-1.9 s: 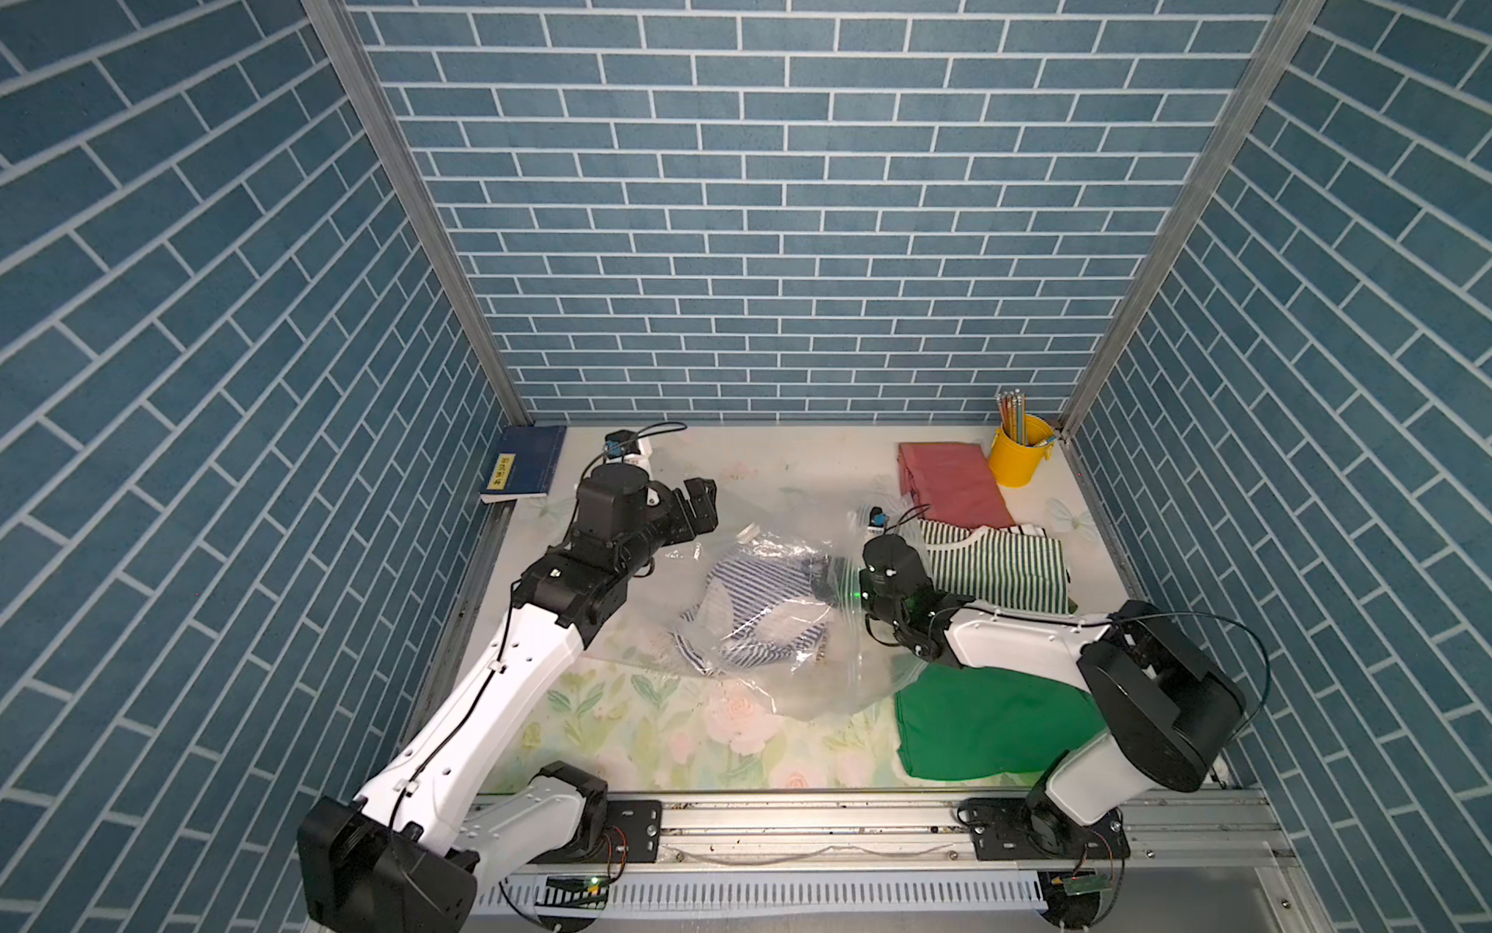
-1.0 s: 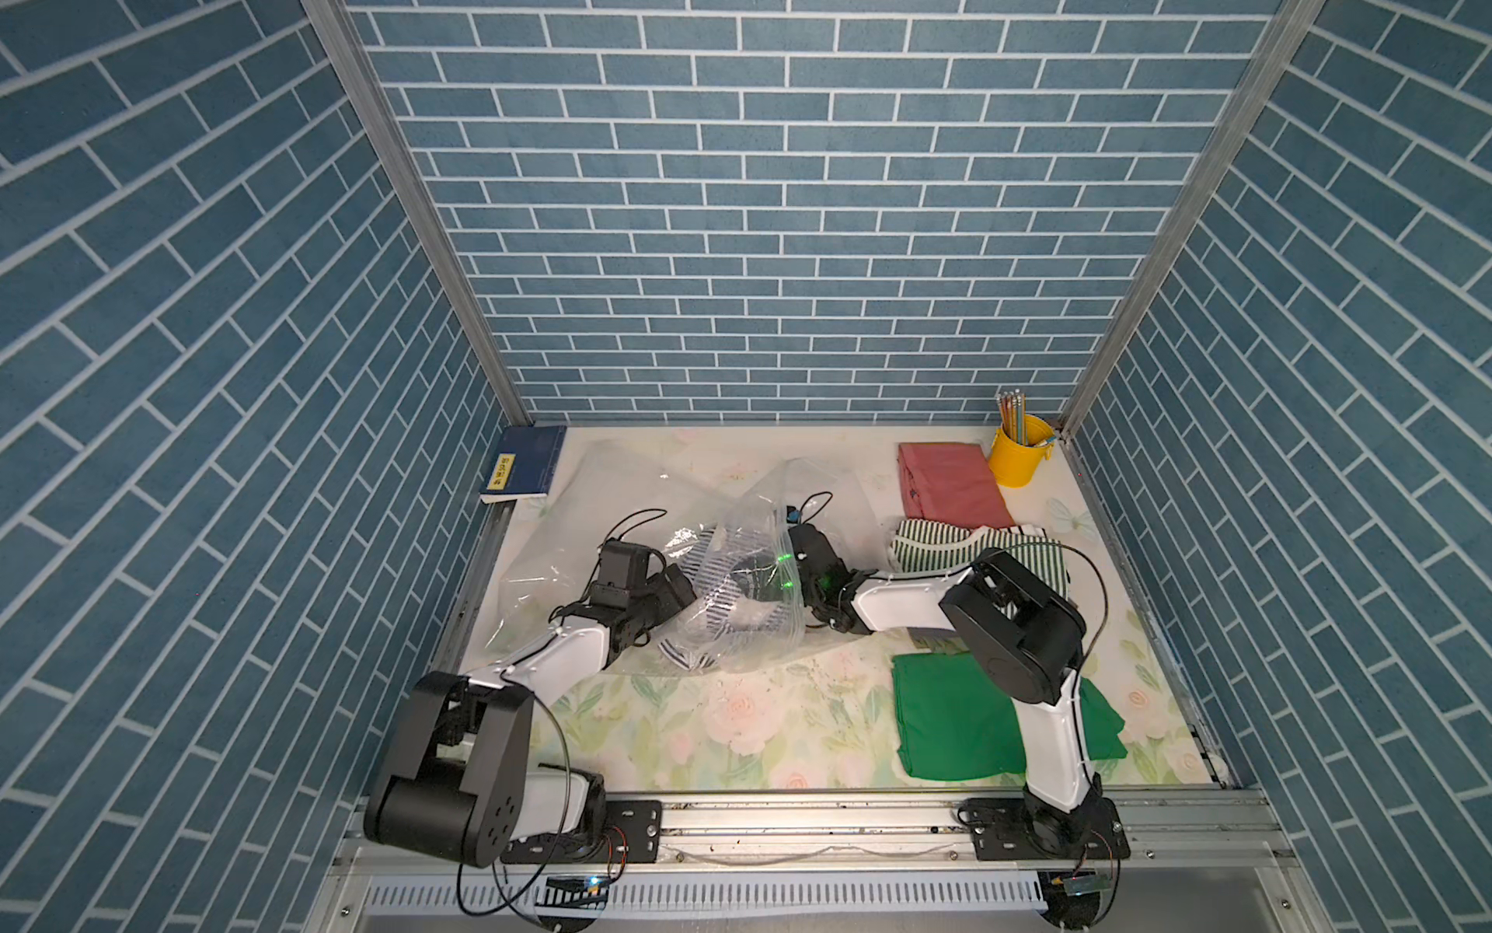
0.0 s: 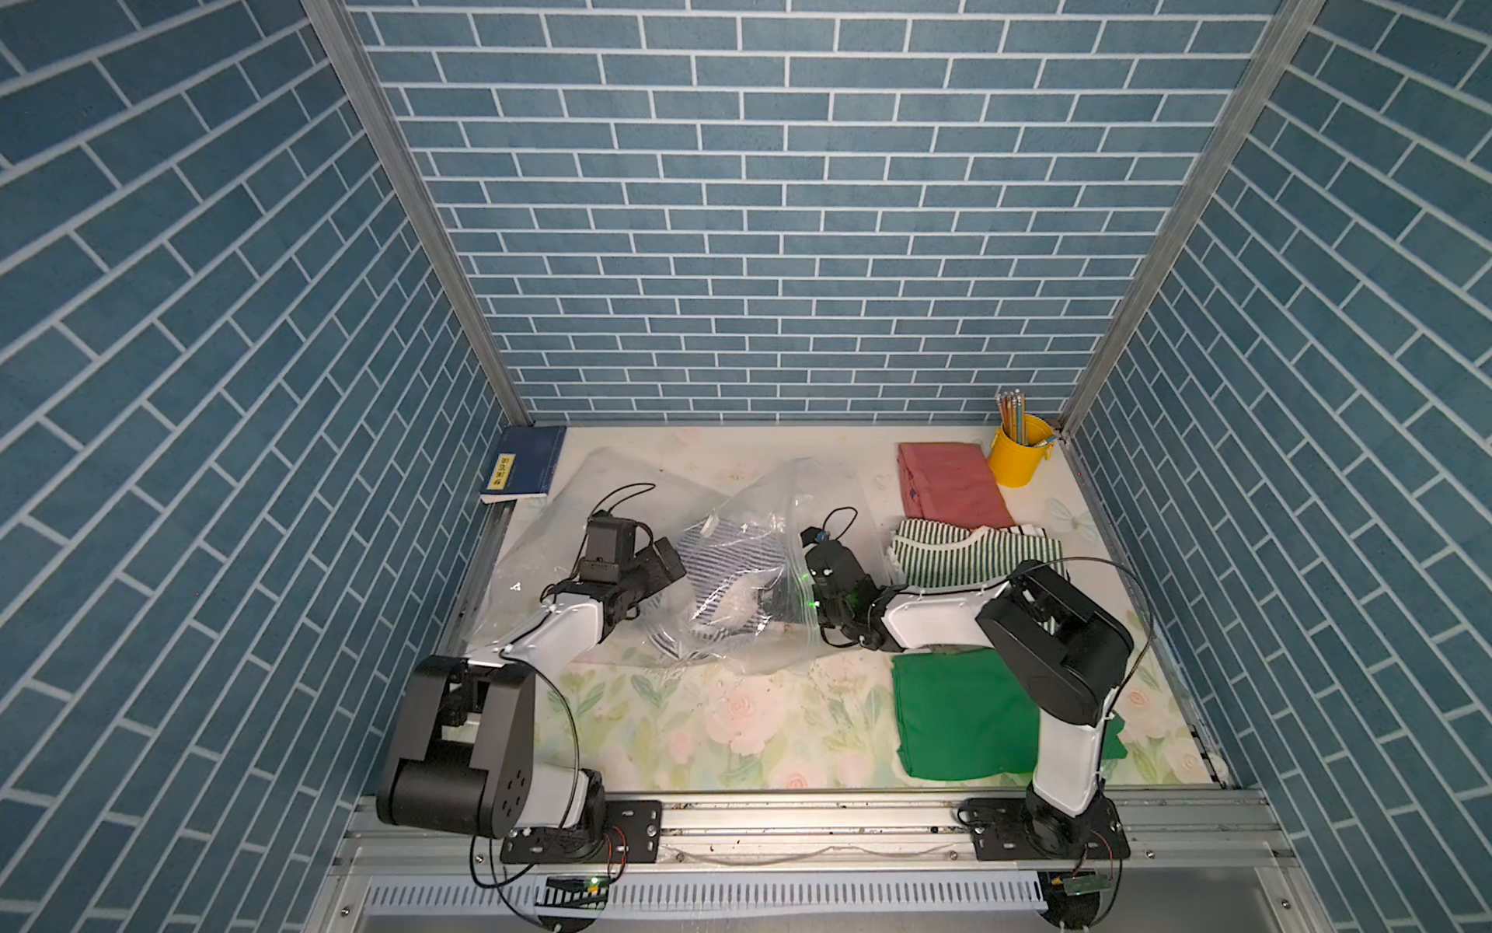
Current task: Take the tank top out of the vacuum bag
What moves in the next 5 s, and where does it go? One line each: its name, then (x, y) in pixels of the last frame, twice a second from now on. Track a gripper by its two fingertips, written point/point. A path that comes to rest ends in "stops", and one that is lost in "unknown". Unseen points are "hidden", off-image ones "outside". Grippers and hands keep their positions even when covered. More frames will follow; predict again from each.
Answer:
navy and white striped tank top: (725, 588) (718, 589) (723, 589) (737, 587) (747, 586) (747, 585) (754, 589) (775, 596) stops
clear plastic vacuum bag: (676, 562) (674, 562) (678, 565) (689, 569) (696, 569) (697, 569) (696, 573) (695, 584) stops
robot's left gripper: (632, 584)/(678, 556) (636, 600)/(680, 570) (636, 602)/(680, 572) (591, 585)/(633, 546) (564, 644)/(591, 589) (593, 645)/(613, 590) (606, 597)/(607, 596) (573, 601)/(574, 600) (543, 593)/(576, 544) (602, 546)/(657, 518) (727, 525)/(795, 531)
robot's right gripper: (756, 597)/(785, 600) (755, 590)/(790, 595) (749, 587)/(752, 587) (788, 593)/(791, 593) (790, 587)/(794, 587) (790, 586)/(793, 586) (790, 587)/(793, 587) (822, 593)/(825, 593) (811, 569)/(843, 576) (832, 570)/(862, 580) (838, 579)/(867, 587)

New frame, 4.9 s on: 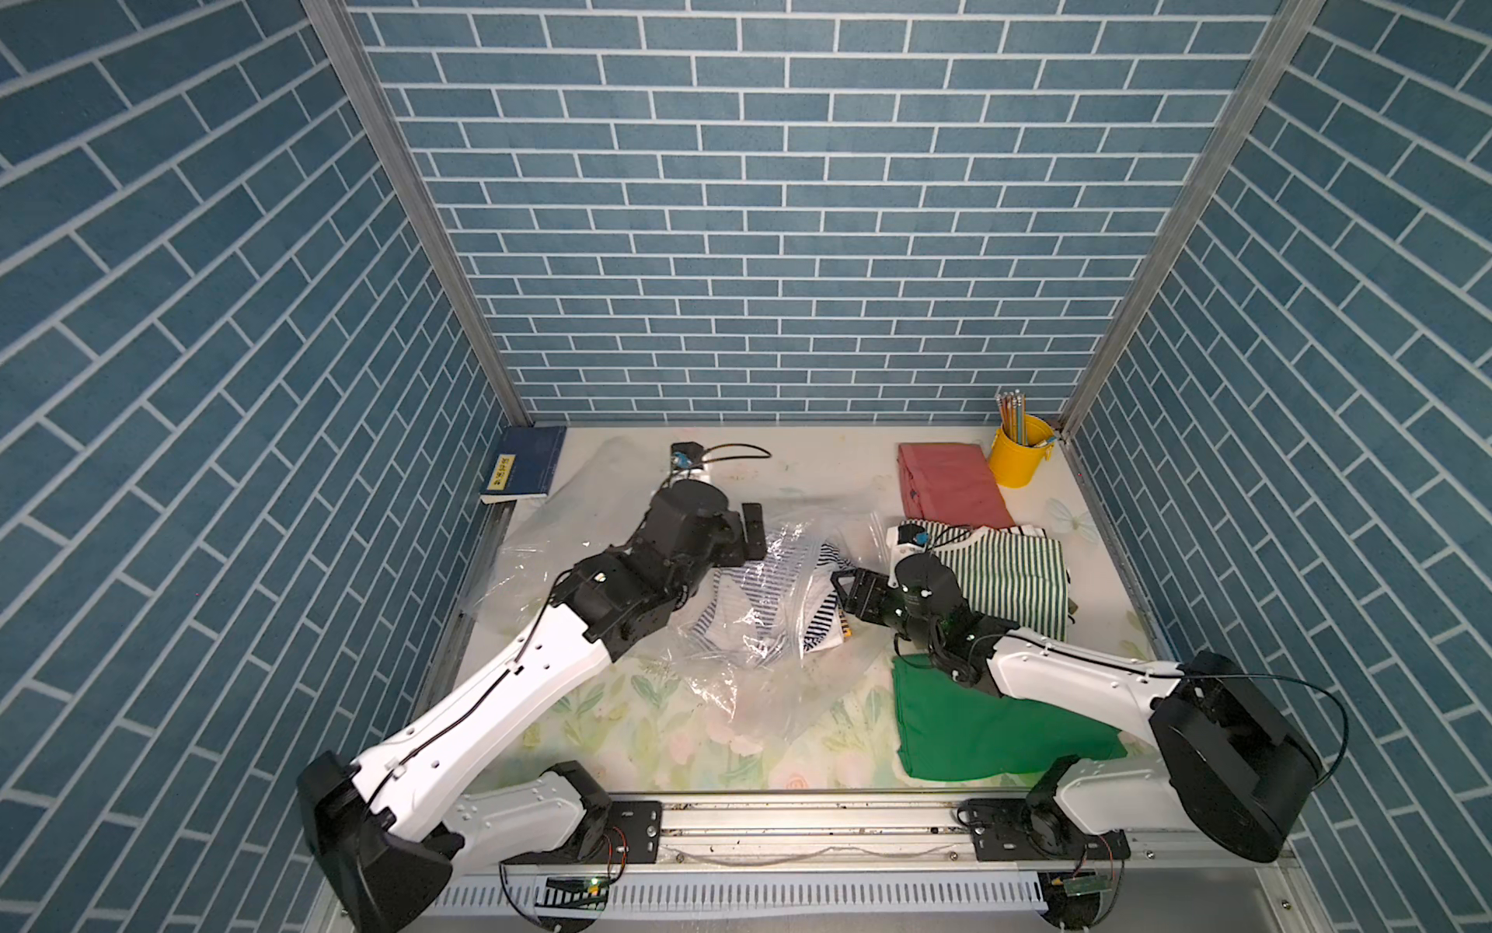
robot's left gripper: (695, 512)/(761, 510) (769, 566)/(835, 583) (793, 576)/(795, 576) (791, 579)/(793, 580) (787, 584)/(789, 584) (787, 584)/(789, 585) (780, 605)/(782, 606) stops
robot's right gripper: (836, 576)/(866, 585) (843, 588)/(871, 596) (835, 592)/(860, 600) (819, 603)/(839, 611) (801, 592)/(815, 596) (798, 587)/(814, 593) (809, 633)/(833, 640) (800, 622)/(800, 622) (816, 612)/(837, 621) (790, 638)/(813, 648) (776, 611)/(776, 611)

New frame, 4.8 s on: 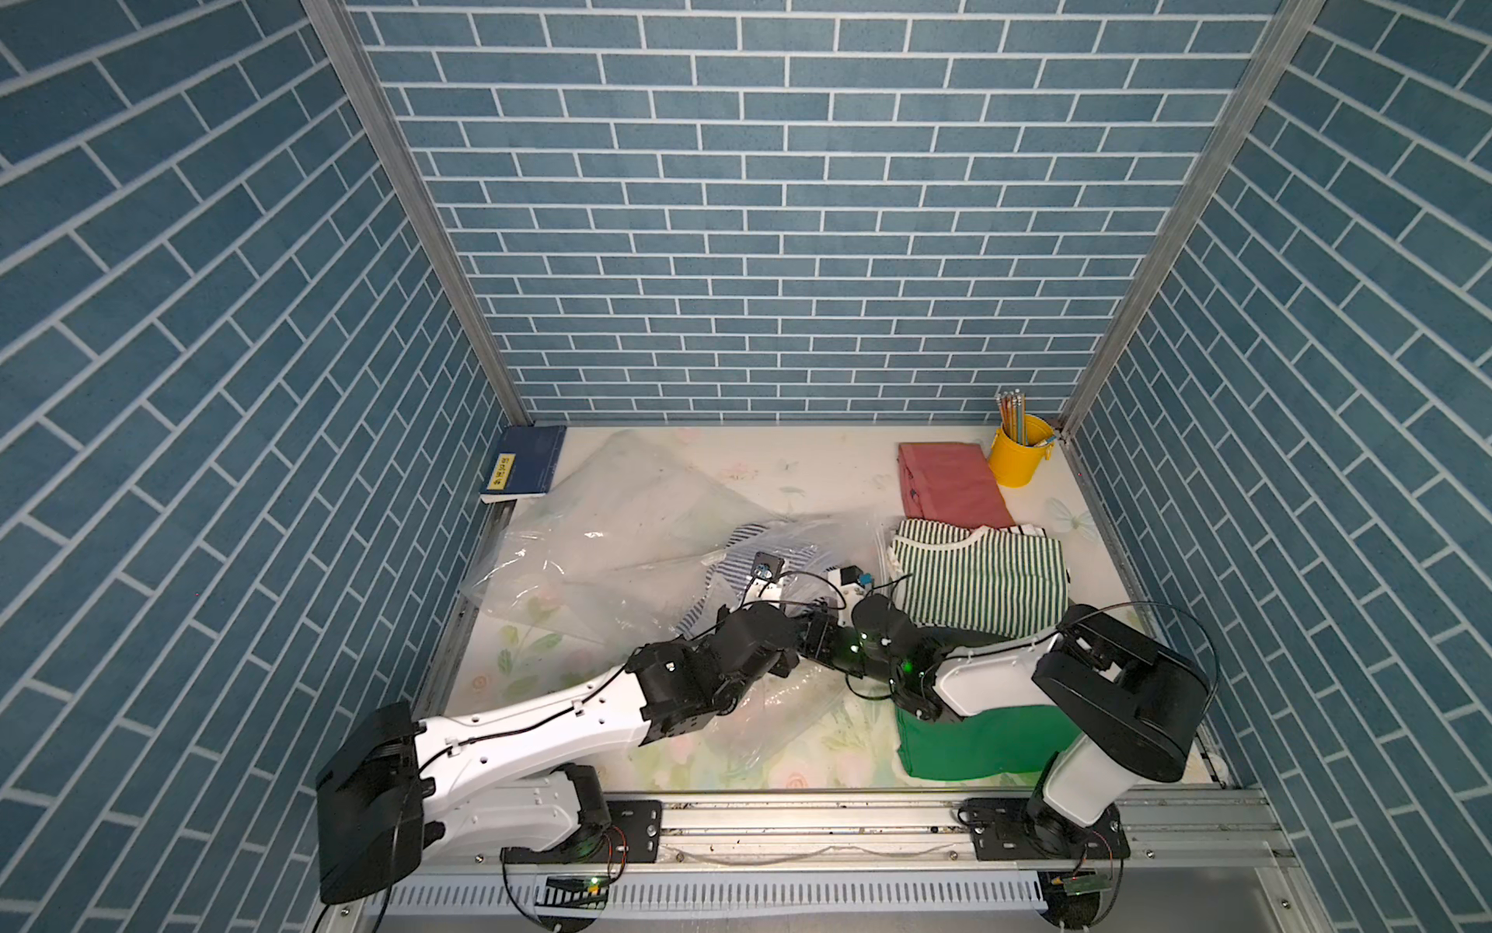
navy and white striped tank top: (760, 590) (759, 590) (758, 590) (758, 590) (759, 590) (757, 590) (753, 590) (744, 583) (762, 588) (783, 620) (801, 633)
robot's left gripper: (782, 609)/(784, 609) (777, 610)/(779, 611) (778, 612)/(780, 612) (777, 612)/(779, 612) (777, 611)/(779, 612) (779, 610)/(781, 611) (779, 610)/(781, 611) (776, 611)/(777, 612) (771, 611)/(773, 611) (751, 595)/(753, 595) (739, 590)/(740, 591)
robot's right gripper: (779, 625)/(791, 631) (786, 610)/(787, 610) (792, 616)/(808, 625) (784, 618)/(798, 628) (796, 630)/(812, 642) (778, 621)/(793, 635) (774, 615)/(790, 630) (750, 590)/(761, 600) (773, 591)/(774, 591) (799, 604)/(800, 604) (808, 631)/(809, 632)

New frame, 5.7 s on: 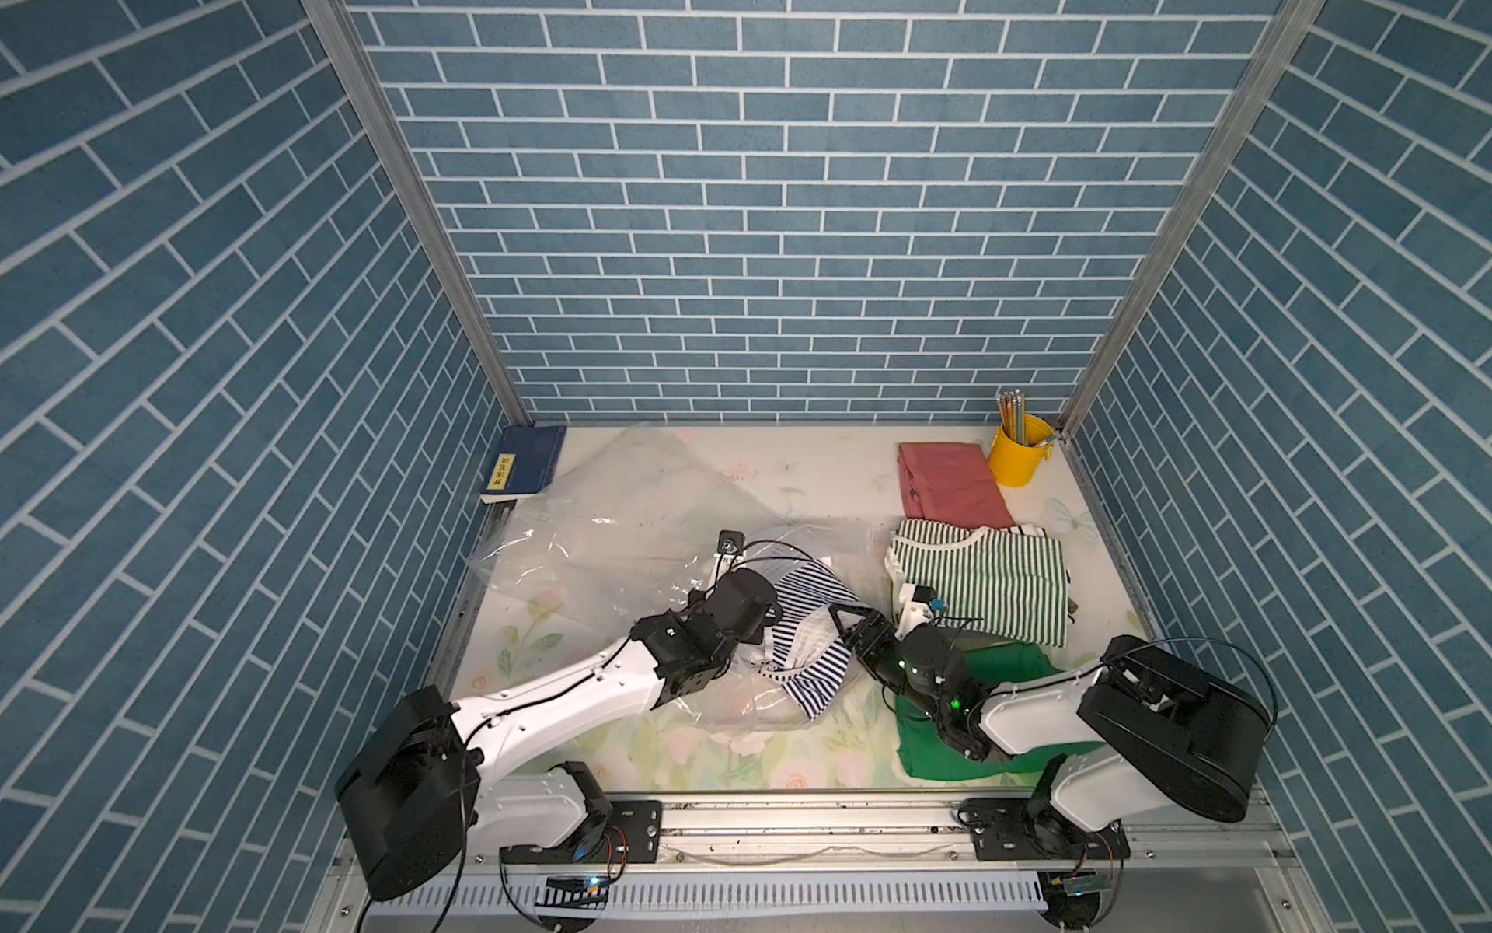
navy and white striped tank top: (807, 634) (804, 623) (814, 613) (866, 570) (913, 563) (955, 586) (961, 595) (961, 590) (956, 575) (947, 564) (944, 571)
clear plastic vacuum bag: (678, 581) (667, 578) (664, 576) (656, 567) stops
robot's left gripper: (740, 591)/(742, 591) (742, 593)/(743, 593) (727, 585)/(728, 585) (711, 576)/(713, 576) (717, 577)/(719, 577) (725, 577)/(727, 577) stops
robot's right gripper: (834, 609)/(849, 628) (820, 596)/(821, 597) (828, 576)/(828, 577) (877, 523)/(878, 523) (934, 483)/(935, 484) (1000, 552)/(1001, 554) (989, 607)/(1025, 643) (957, 626)/(993, 651) (941, 603)/(942, 603) (900, 553)/(924, 568) (917, 603)/(947, 621)

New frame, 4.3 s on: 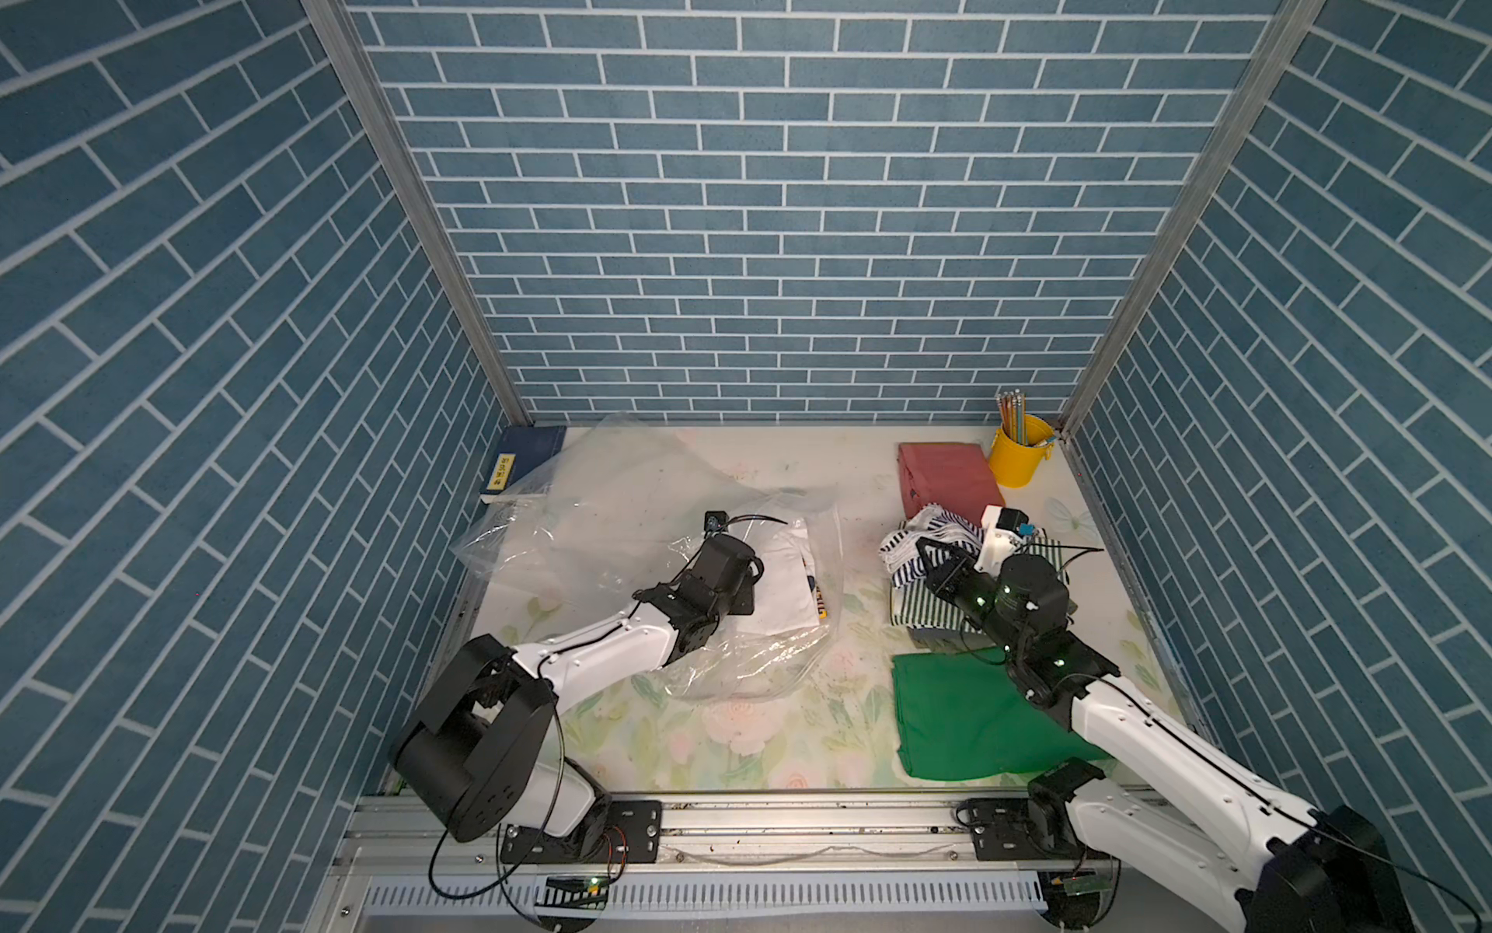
navy and white striped tank top: (949, 562) (945, 569) (941, 576) (941, 580) (943, 583) (938, 582) (940, 578) (942, 574) (944, 533) (960, 511) (983, 548)
robot's right gripper: (921, 542)/(923, 544) (918, 583)/(946, 600) (924, 600)/(956, 618) (950, 578)/(991, 591) (973, 591)/(1007, 608) (955, 579)/(983, 594) (959, 580)/(969, 587) (970, 542)/(971, 543) (975, 463)/(976, 463) (973, 431)/(974, 432) (1045, 518)/(1046, 519)

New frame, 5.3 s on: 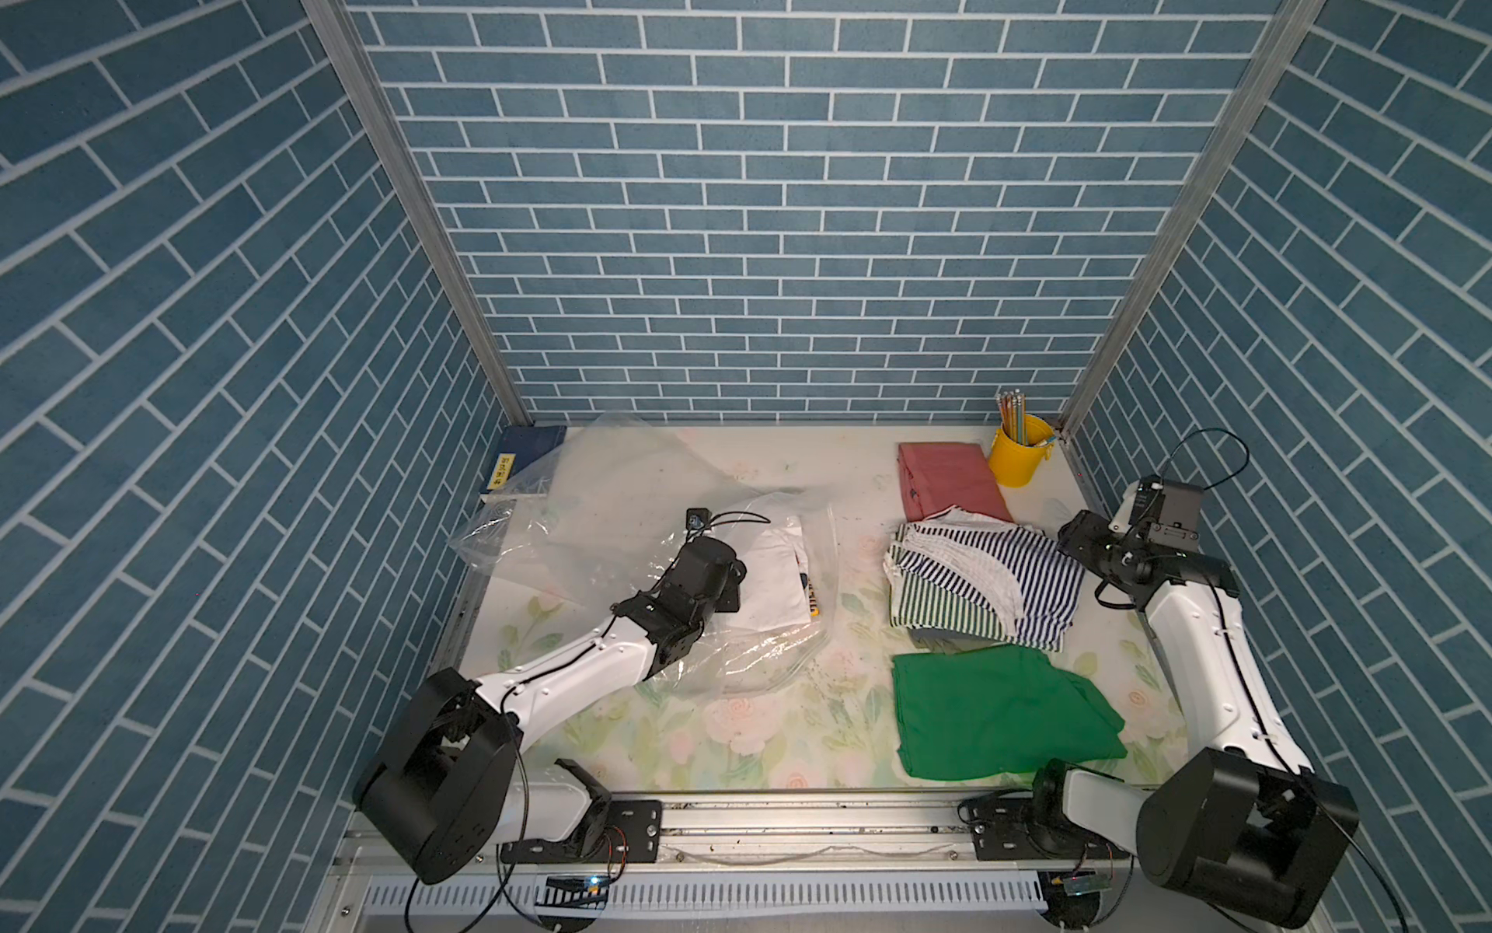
robot's right gripper: (1063, 532)/(1100, 554) (998, 517)/(1050, 534) (911, 558)/(958, 557) (920, 569)/(955, 559) (958, 537)/(960, 537) (944, 551)/(946, 550) (906, 575)/(959, 552) (1023, 564)/(1073, 581) (1033, 587)/(1059, 600) (1045, 596)/(1046, 597) (1052, 553)/(1083, 569)

